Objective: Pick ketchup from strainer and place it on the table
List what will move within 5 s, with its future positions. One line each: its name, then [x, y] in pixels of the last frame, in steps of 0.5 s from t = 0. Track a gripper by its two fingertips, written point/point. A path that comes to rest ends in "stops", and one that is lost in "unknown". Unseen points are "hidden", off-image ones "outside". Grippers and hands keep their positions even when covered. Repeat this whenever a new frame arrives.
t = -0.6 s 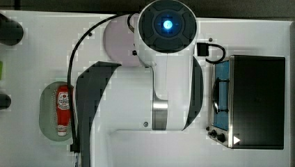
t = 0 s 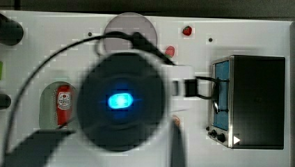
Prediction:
red ketchup bottle: [65, 109] [65, 109] [65, 109] [65, 109] [65, 109] [65, 109] hidden hidden [43, 101] [67, 85] hidden
gripper: [152, 99]/[124, 75] [89, 96]/[60, 84] [52, 112]/[26, 108] [55, 113]/[31, 113] [67, 114]/[46, 113] [73, 106]/[53, 105] [73, 105]/[58, 104] [69, 106]/[55, 105] [52, 103]/[35, 98] [73, 82]/[55, 78] [157, 64]/[140, 57]

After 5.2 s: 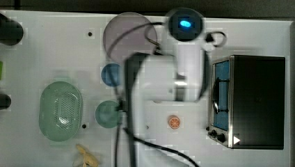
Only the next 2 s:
gripper: [182, 69]/[166, 62] [189, 78]/[175, 71] [166, 94]/[152, 89] [161, 100]/[144, 94] [169, 87]/[149, 80]

